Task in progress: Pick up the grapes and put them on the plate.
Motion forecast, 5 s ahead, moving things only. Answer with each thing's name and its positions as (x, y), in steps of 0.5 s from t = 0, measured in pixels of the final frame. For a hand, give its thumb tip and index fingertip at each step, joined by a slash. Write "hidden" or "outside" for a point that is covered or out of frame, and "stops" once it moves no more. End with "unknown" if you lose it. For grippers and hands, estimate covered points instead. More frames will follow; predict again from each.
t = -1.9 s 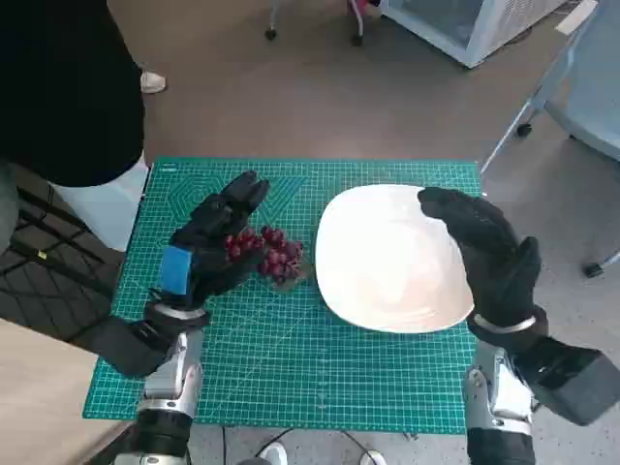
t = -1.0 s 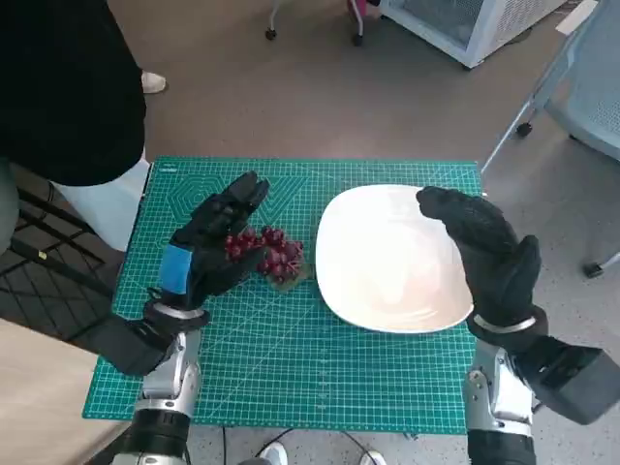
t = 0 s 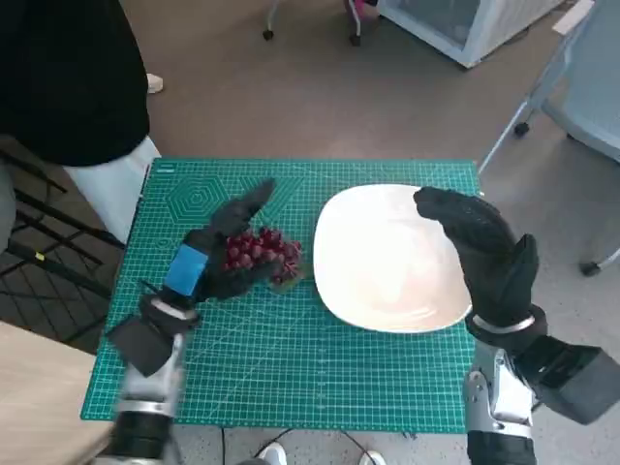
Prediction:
left robot hand: (279, 264)/(273, 181) (261, 280)/(263, 181) (262, 289)/(277, 196) (263, 285)/(282, 193) (264, 278)/(281, 198) (265, 274)/(282, 204) (265, 274)/(283, 212) (266, 274)/(285, 214) (268, 272)/(287, 215) (270, 264)/(288, 217) (271, 259)/(287, 222)
right robot hand: (529, 236)/(417, 197) (536, 236)/(423, 196) (550, 238)/(438, 193) (558, 235)/(444, 189) stops

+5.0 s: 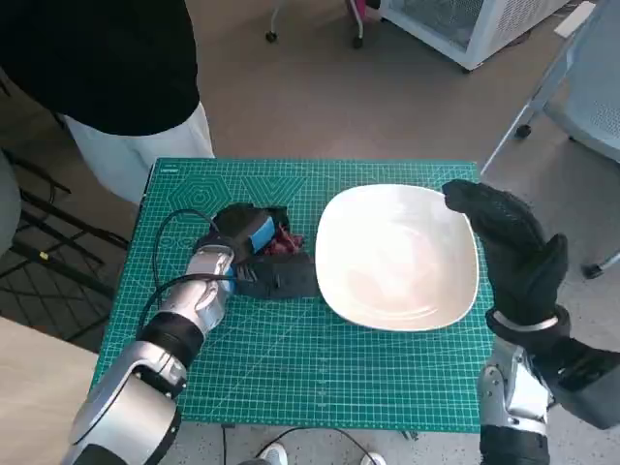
bunch of red grapes: (266, 250) (266, 250) (266, 250) (259, 230) (251, 209) (248, 206) (256, 209) (306, 211) (365, 211) (404, 225) (415, 233)
left robot hand: (271, 259)/(287, 222) (271, 258)/(287, 223) (271, 258)/(287, 223) (262, 241)/(281, 203) (253, 225)/(275, 184) (249, 223)/(272, 179) (256, 225)/(281, 181) (304, 227)/(329, 183) (361, 226)/(393, 181) (399, 238)/(437, 198) (409, 244)/(449, 207)
right robot hand: (560, 235)/(445, 188) (562, 236)/(446, 187) (562, 235)/(447, 187) (562, 235)/(447, 186) (562, 235)/(447, 184) (562, 237)/(448, 186) (567, 236)/(452, 184) (580, 237)/(462, 183) (596, 240)/(473, 183) (606, 244)/(482, 183) (608, 247)/(484, 185)

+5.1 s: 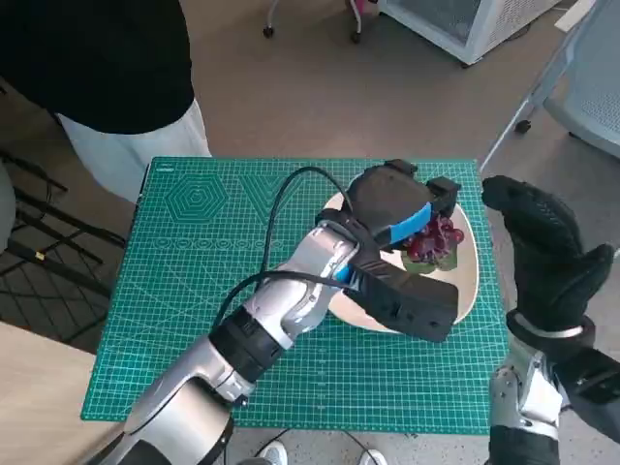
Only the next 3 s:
bunch of red grapes: (416, 233) (406, 235) (397, 250) stops
left robot hand: (410, 245)/(450, 208) (402, 246)/(440, 206) (395, 264)/(447, 203) (398, 272)/(451, 198) (390, 233)/(413, 155) (334, 209)/(336, 128) (274, 214)/(273, 137)
right robot hand: (608, 247)/(484, 185) (607, 247)/(484, 185) (605, 247)/(483, 185) (603, 246)/(481, 185) (596, 246)/(477, 184) (592, 246)/(473, 185) (583, 243)/(465, 184)

